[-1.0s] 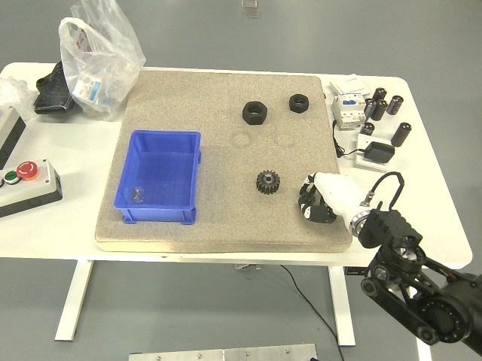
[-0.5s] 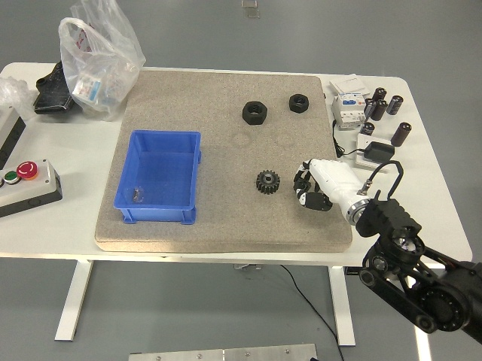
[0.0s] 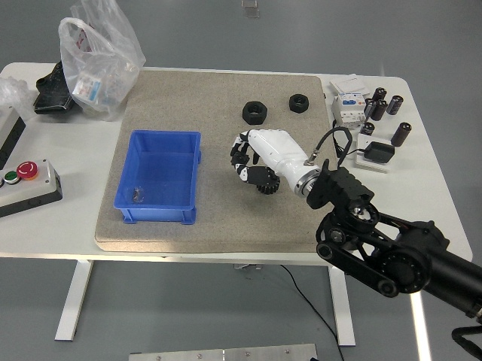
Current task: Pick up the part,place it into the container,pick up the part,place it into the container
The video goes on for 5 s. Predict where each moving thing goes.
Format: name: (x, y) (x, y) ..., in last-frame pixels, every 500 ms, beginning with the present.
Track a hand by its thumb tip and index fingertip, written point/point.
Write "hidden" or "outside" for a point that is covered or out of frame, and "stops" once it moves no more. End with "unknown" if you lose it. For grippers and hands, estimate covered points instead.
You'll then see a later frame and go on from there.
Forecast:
small black gear: (240, 159) (154, 169) (157, 182) (139, 197) (139, 203) stops
large black gear: (268, 182) hidden hidden hidden (268, 182) (268, 183) (268, 185) (258, 175) (161, 177) (163, 181) (174, 199)
white and black robot hand: (237, 165)/(232, 155) (153, 178)/(145, 165) (152, 186)/(142, 166) (163, 171)/(155, 153) (249, 178)/(250, 137) (254, 197)/(261, 158) (260, 198)/(267, 174) (249, 187)/(255, 165) (160, 196)/(155, 163) (162, 198)/(158, 166) (163, 197)/(156, 158)

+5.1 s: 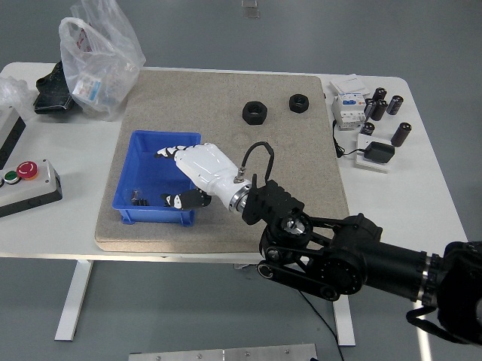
white and black robot hand: (163, 196)/(155, 156) (234, 150)/(241, 114) (279, 155)/(290, 127) (306, 170)/(316, 147) (322, 168)/(324, 146) (346, 141)/(328, 143) (353, 136)/(327, 144) (377, 129)/(340, 137) (388, 127)/(354, 132) (391, 124)/(358, 129) (390, 123)/(358, 127)

